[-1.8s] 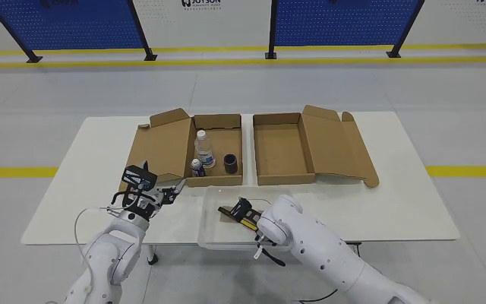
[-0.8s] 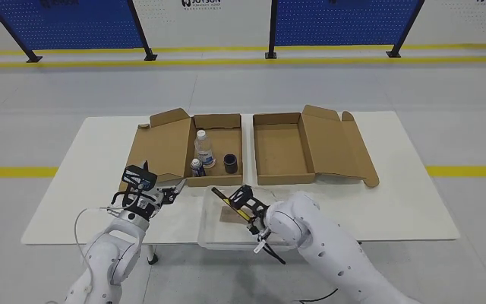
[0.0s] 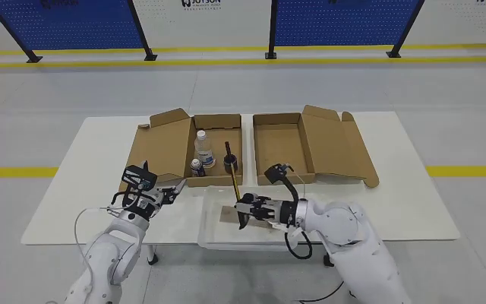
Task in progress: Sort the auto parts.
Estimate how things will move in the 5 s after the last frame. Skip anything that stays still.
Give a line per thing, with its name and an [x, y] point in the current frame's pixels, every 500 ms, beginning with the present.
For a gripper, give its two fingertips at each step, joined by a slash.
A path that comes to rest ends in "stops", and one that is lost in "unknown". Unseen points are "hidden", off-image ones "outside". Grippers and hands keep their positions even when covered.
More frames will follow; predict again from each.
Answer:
yellow and black hand tool: [234, 176] [244, 157] [263, 140] [294, 127] [307, 130] [305, 134] [299, 145] [294, 155] stops
robot's right gripper: [237, 206]/[241, 203] [238, 197]/[243, 194] [265, 154]/[271, 154] [300, 133]/[308, 135] [303, 147]/[310, 149] [300, 152]/[308, 154] [296, 151]/[310, 154] [289, 141]/[314, 145] [266, 169]/[302, 157] [242, 217]/[274, 195] [243, 223]/[275, 203]

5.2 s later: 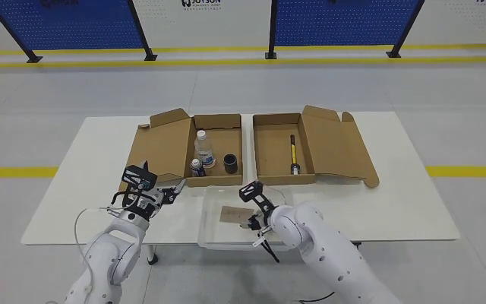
white ring: hidden hidden hidden hidden [261, 221] [261, 221] [260, 221] [253, 217] [240, 211] [237, 206] [249, 187]
robot's right gripper: [241, 225]/[273, 206] [235, 230]/[266, 212] [222, 234]/[253, 212] [254, 215]/[272, 204] [259, 218]/[273, 209] [260, 219]/[275, 210] [261, 221]/[270, 214] [258, 214]/[259, 214] [239, 210]/[240, 209] [236, 206]/[237, 206] [250, 182]/[251, 182]

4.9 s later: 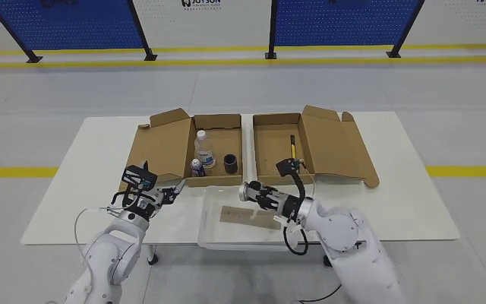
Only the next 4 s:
white ring: [244, 192] [269, 168] [289, 151] [289, 155] [286, 160] [287, 165] [283, 169] stops
robot's right gripper: [246, 189]/[246, 189] [284, 154]/[285, 154] [297, 148]/[298, 148] [296, 155]/[297, 155] [292, 159]/[293, 159] [293, 165]/[294, 165] [289, 165]/[298, 165] [280, 145]/[297, 146] [301, 139]/[328, 149]

